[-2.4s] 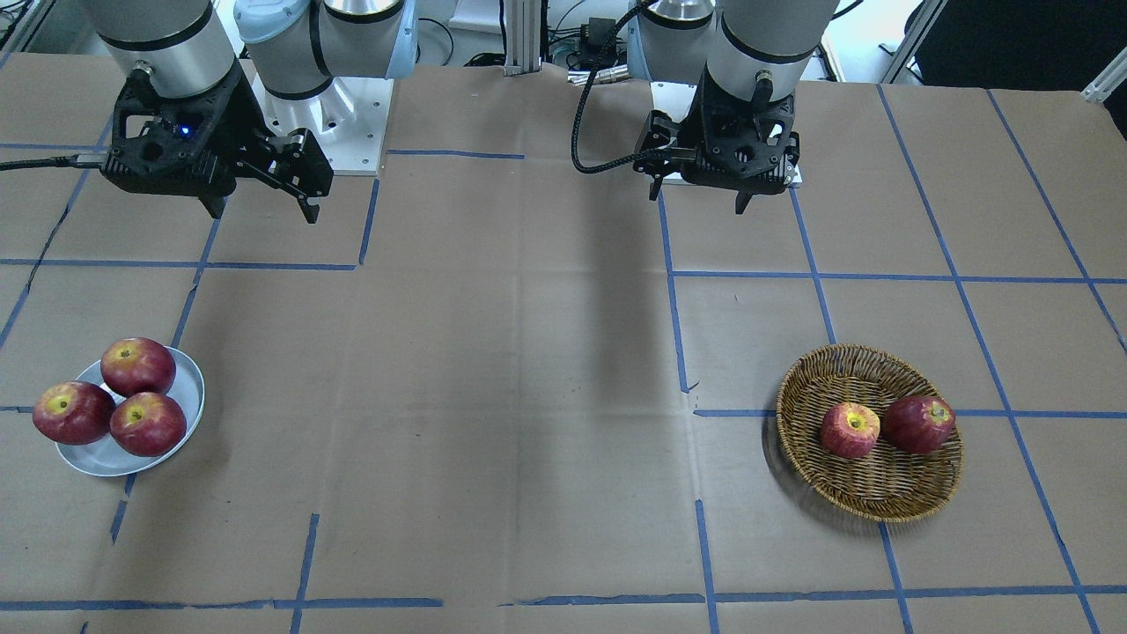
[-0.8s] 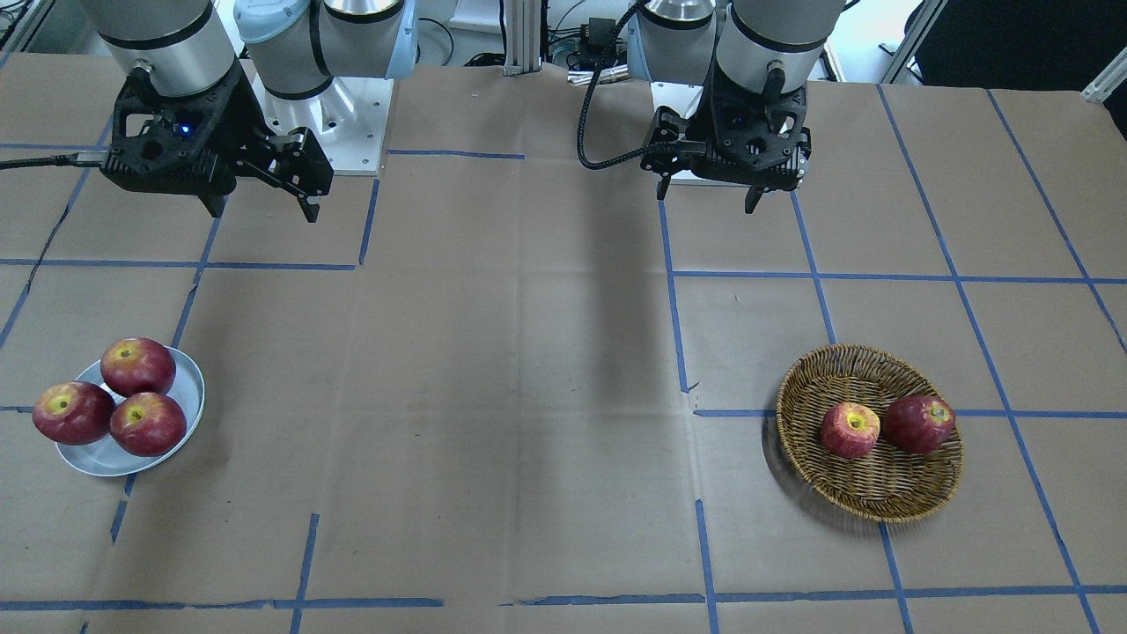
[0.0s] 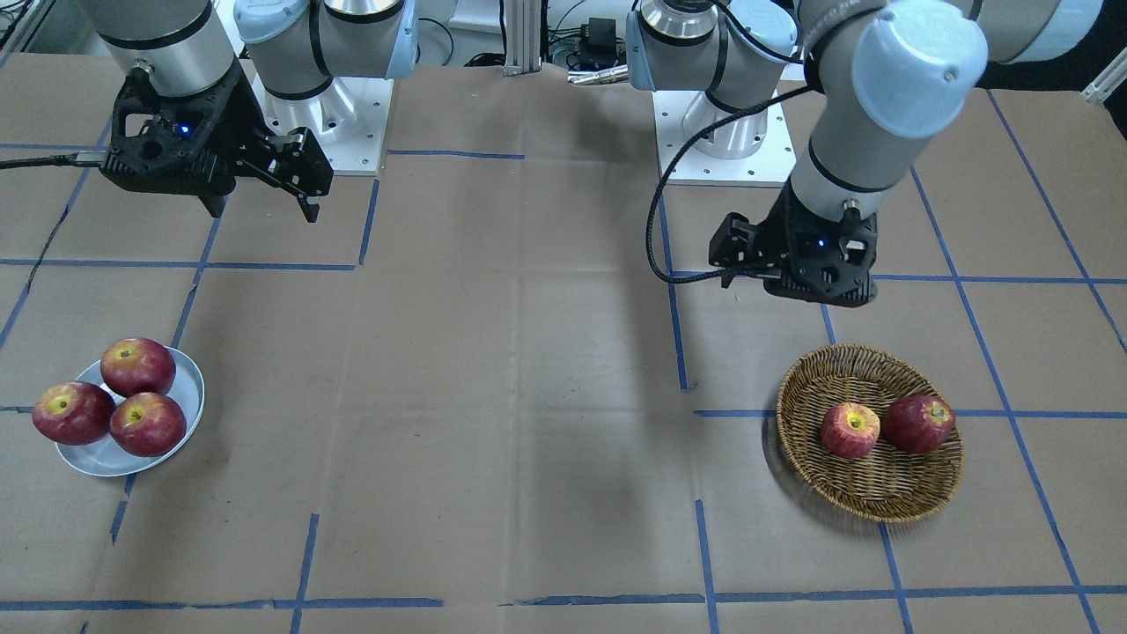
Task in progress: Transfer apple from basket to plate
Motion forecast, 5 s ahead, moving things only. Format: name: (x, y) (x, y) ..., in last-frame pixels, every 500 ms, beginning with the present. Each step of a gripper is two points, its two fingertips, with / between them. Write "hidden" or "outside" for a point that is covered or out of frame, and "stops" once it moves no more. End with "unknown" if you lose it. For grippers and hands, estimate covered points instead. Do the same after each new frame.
red-yellow apple: (851, 430) (851, 430) (851, 430) (851, 430) (851, 430) (851, 430) (735, 425) (613, 419) (560, 417) (538, 417) (516, 417)
robot's left gripper: (809, 303)/(732, 289) (885, 389)/(812, 369) (894, 442)/(827, 422) (873, 449)/(810, 430) (854, 441)/(800, 424) (853, 440)/(817, 429) (800, 435)/(763, 429) (643, 420)/(607, 421) (523, 428)/(487, 429) (515, 429)/(480, 428) (526, 424)/(491, 423)

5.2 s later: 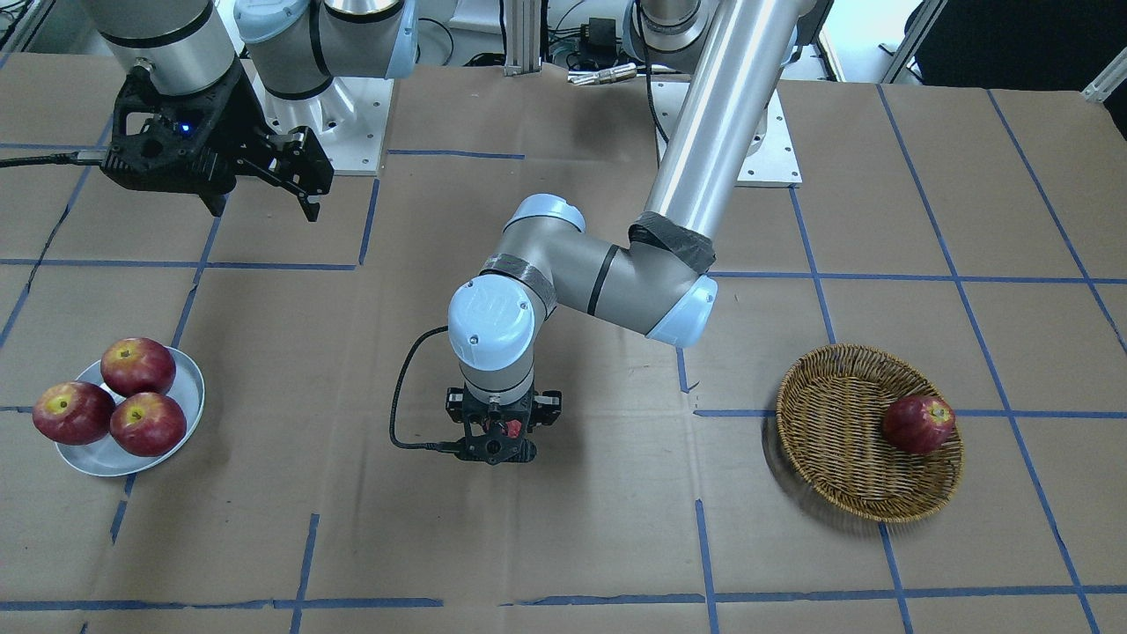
robot's left gripper: (528, 424)/(490, 423) (541, 422)/(479, 420) (560, 414)/(492, 412) (635, 303)/(555, 298) (714, 213)/(629, 197) (773, 212)/(693, 197) (776, 198)/(700, 185) stops
robot's right gripper: (312, 215)/(226, 211) (313, 215)/(227, 211) (314, 216)/(227, 212) (315, 215)/(228, 211) (319, 219)/(232, 216) (411, 261)/(325, 257) (526, 321)/(448, 314) (549, 369)/(479, 364) (546, 395)/(481, 390) (541, 418)/(479, 413) (529, 425)/(481, 420)

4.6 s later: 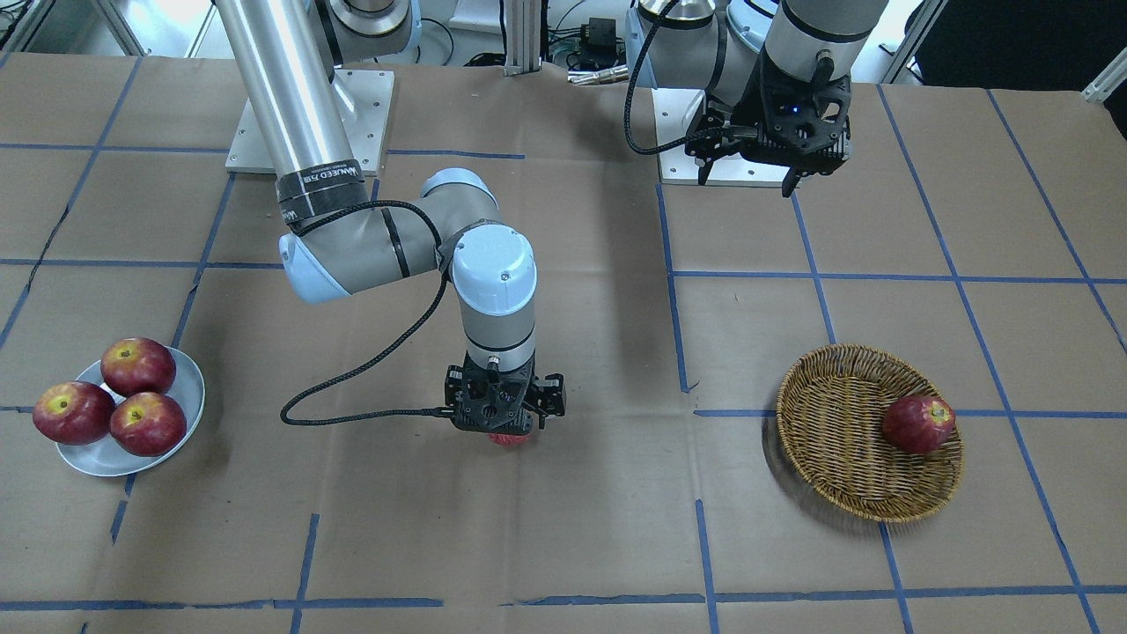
red-yellow apple: (507, 417) (501, 422) (382, 414) (186, 397) (97, 382) (78, 371) (81, 379) (83, 382) (87, 382) stops
robot's right gripper: (538, 421)/(476, 415) (524, 427)/(483, 423) (449, 418)/(407, 411) (254, 397)/(206, 396) (116, 376)/(69, 383) (118, 371)/(76, 378) (123, 381)/(81, 387) (119, 383)/(53, 393) (102, 396)/(16, 408) (163, 354)/(71, 359) (280, 264)/(188, 266)

